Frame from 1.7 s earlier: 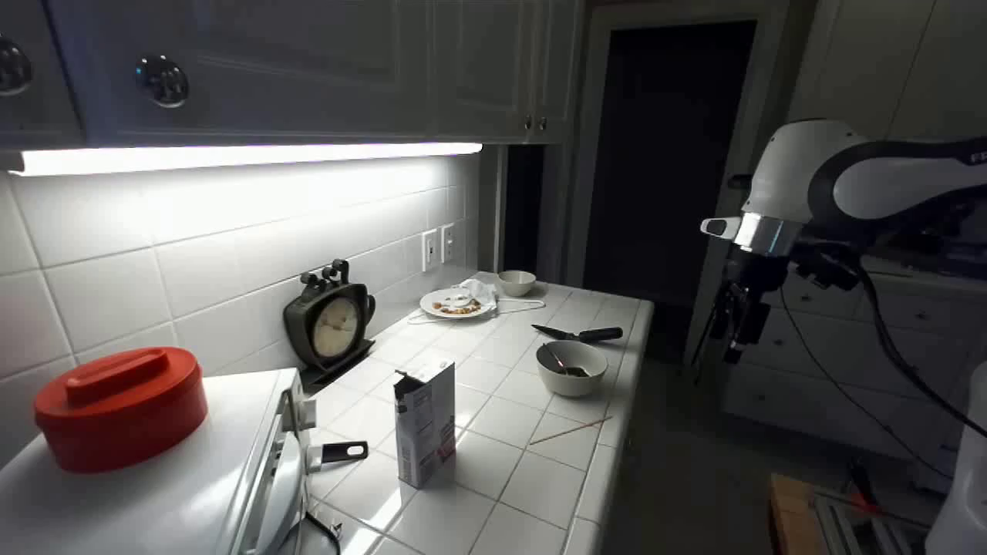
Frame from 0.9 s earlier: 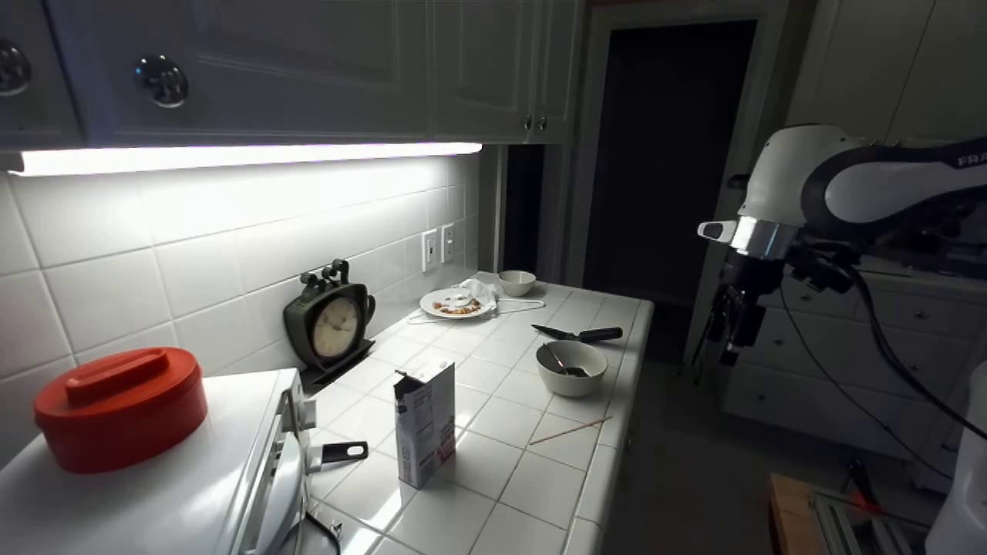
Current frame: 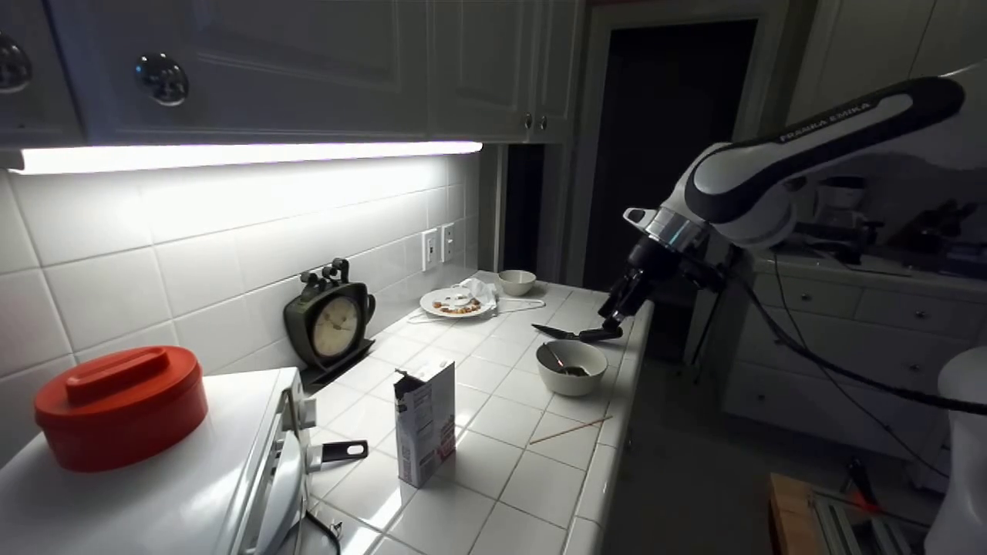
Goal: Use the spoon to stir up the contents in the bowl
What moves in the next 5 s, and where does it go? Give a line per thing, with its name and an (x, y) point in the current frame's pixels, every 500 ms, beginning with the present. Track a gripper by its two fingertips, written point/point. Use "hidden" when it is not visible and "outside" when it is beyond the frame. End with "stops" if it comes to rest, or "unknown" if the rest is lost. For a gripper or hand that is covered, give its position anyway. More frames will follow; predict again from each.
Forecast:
gripper: (603, 318)/(607, 331) (581, 319)/(577, 323) (576, 335)/(567, 338) (576, 334)/(566, 338) (572, 338)/(562, 342) (568, 350)/(557, 353) (561, 357)/(554, 358) (557, 358)/(551, 359) (553, 360)/(550, 360) (549, 360)/(549, 360) (539, 338)/(539, 338)

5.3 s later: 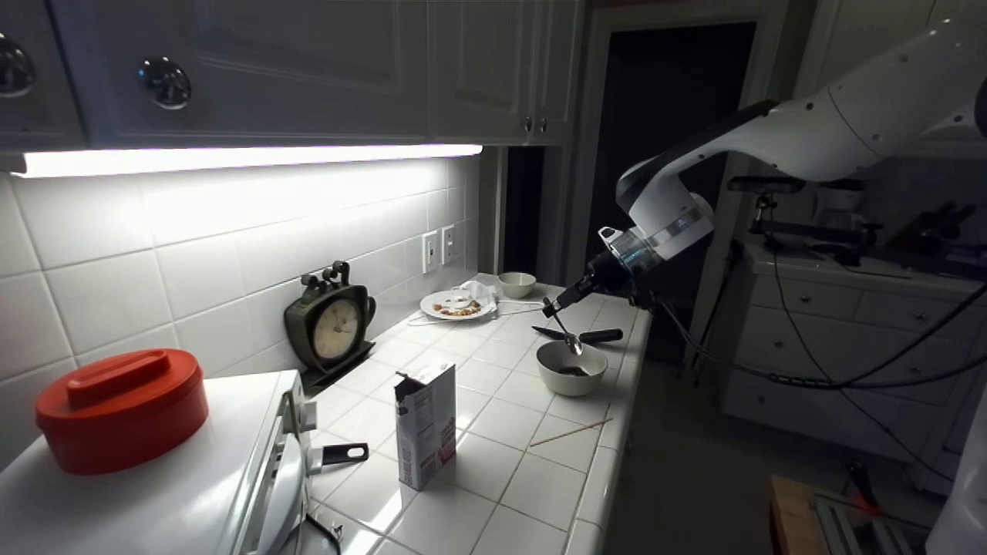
metal spoon: (564, 330) (579, 319) (571, 321) (571, 321) (571, 321) (571, 321) (570, 325) (565, 334) (561, 342) (557, 349) (554, 353)
gripper: (546, 315)/(546, 315) (565, 298)/(565, 299) (560, 302)/(560, 303) (559, 303)/(559, 304) (559, 303)/(559, 304) (559, 303)/(559, 304) (559, 307)/(559, 308) (555, 318)/(555, 318) (551, 327)/(551, 327) (546, 331)/(546, 332) (542, 337)/(542, 338)

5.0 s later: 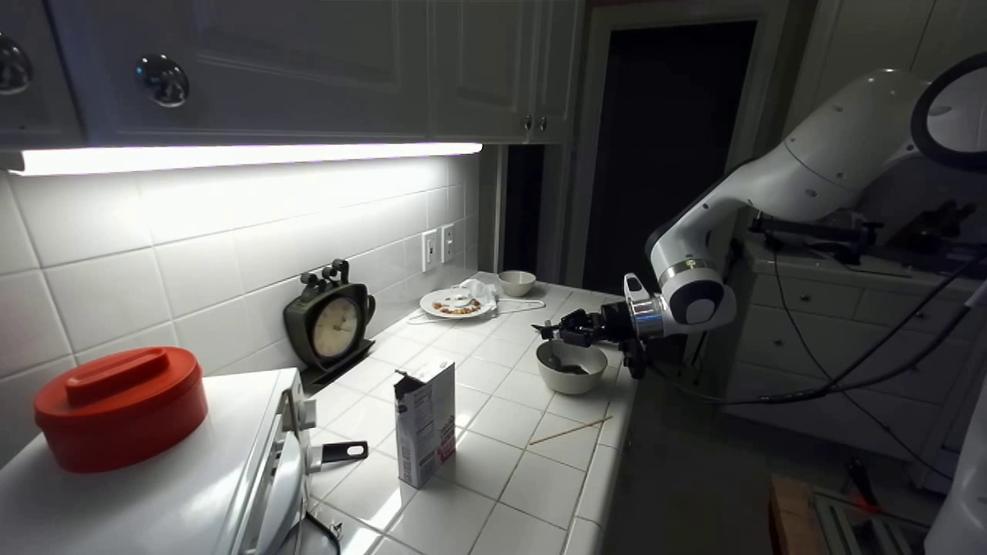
metal spoon: (554, 353) (563, 353) (569, 350) (560, 348) (558, 351) (565, 351) (572, 350) (573, 349) (564, 346) (561, 347) (567, 355)
gripper: (542, 337)/(542, 338) (553, 339)/(553, 340) (558, 333)/(558, 334) (550, 331)/(550, 332) (546, 336)/(546, 336) (556, 348)/(557, 349) (565, 338)/(565, 339) (564, 333)/(564, 334) (553, 325)/(553, 326) (548, 334)/(549, 334) (558, 343)/(558, 344)

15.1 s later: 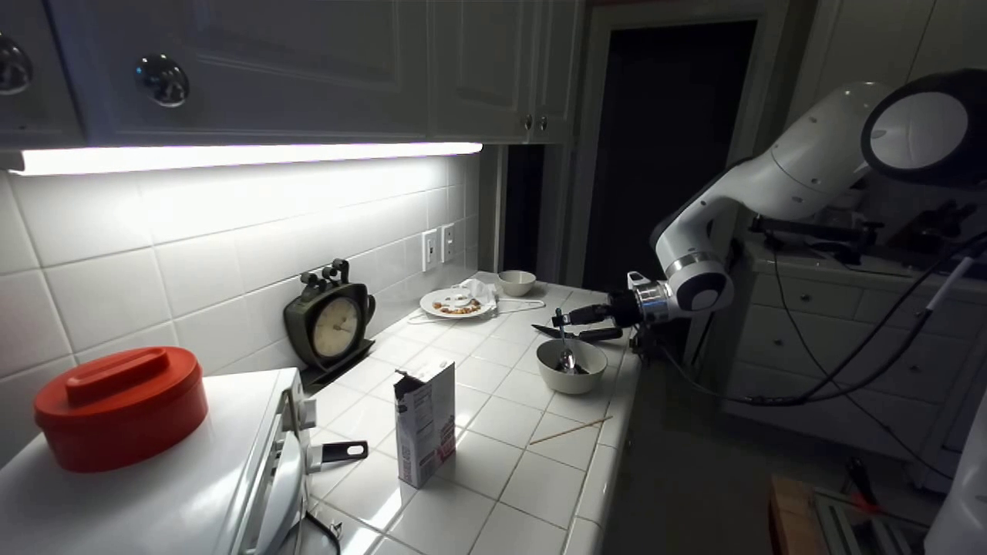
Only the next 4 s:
gripper: (554, 326)/(554, 326) (554, 338)/(554, 337) (553, 340)/(553, 338) (555, 340)/(554, 335) (556, 335)/(556, 332) (561, 319)/(562, 323) (577, 295)/(580, 305) (611, 291)/(613, 300) (652, 297)/(654, 302)

